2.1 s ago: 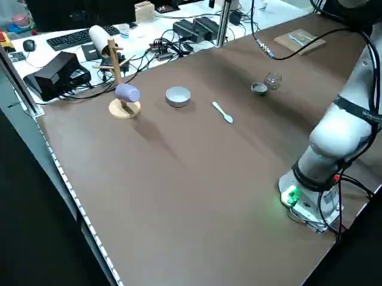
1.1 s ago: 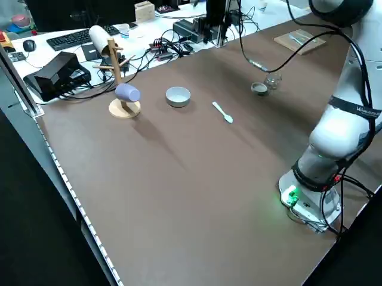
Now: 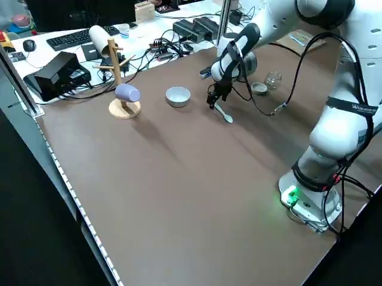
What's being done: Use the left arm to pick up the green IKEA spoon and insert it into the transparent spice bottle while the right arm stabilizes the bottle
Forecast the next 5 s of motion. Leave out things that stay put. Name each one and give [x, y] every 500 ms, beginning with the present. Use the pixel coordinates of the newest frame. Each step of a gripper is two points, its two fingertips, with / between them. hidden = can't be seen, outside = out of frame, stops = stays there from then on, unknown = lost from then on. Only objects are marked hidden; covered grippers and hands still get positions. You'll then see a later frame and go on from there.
pale green spoon: [223, 113] [223, 111] [224, 109] [224, 104] [228, 90] [232, 76] [240, 64] [247, 54] hidden hidden hidden
left gripper: [212, 108]/[224, 101] [213, 107]/[221, 101] [214, 105]/[219, 102] [215, 101]/[218, 99] [219, 87]/[222, 85] [224, 74]/[227, 71] [232, 63]/[235, 61] [240, 53]/[242, 51] [251, 56]/[253, 53] [261, 58]/[263, 56] [267, 63]/[269, 60]
right gripper: outside outside outside [295, 42]/[309, 46] [286, 54]/[300, 59] [278, 66]/[292, 72] [275, 71]/[289, 77] [272, 76]/[286, 82] [271, 77]/[284, 84] [271, 79]/[282, 85] [270, 80]/[281, 85]

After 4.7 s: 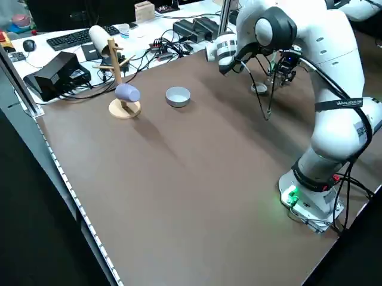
left gripper: [264, 59]/[266, 57] [268, 65]/[270, 62] [271, 70]/[272, 68] [271, 72]/[272, 69] [270, 69]/[270, 64] [270, 66]/[267, 59] [263, 58]/[260, 51] [251, 46]/[250, 40] [232, 40]/[240, 35] [222, 33]/[235, 28] [218, 25]/[232, 20]
right gripper: [270, 79]/[281, 85] [270, 80]/[281, 86] [270, 80]/[280, 86] [270, 81]/[280, 87] [270, 81]/[280, 87] [270, 81]/[280, 87] [269, 79]/[281, 85] [270, 72]/[284, 78] [277, 60]/[292, 65] [284, 47]/[299, 52] [291, 34]/[306, 39]

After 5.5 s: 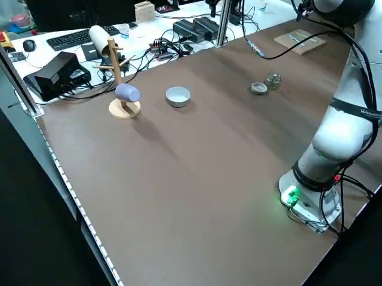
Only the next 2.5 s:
left gripper: [213, 17]/[229, 12] [211, 13]/[228, 8] [209, 10]/[226, 5] stops

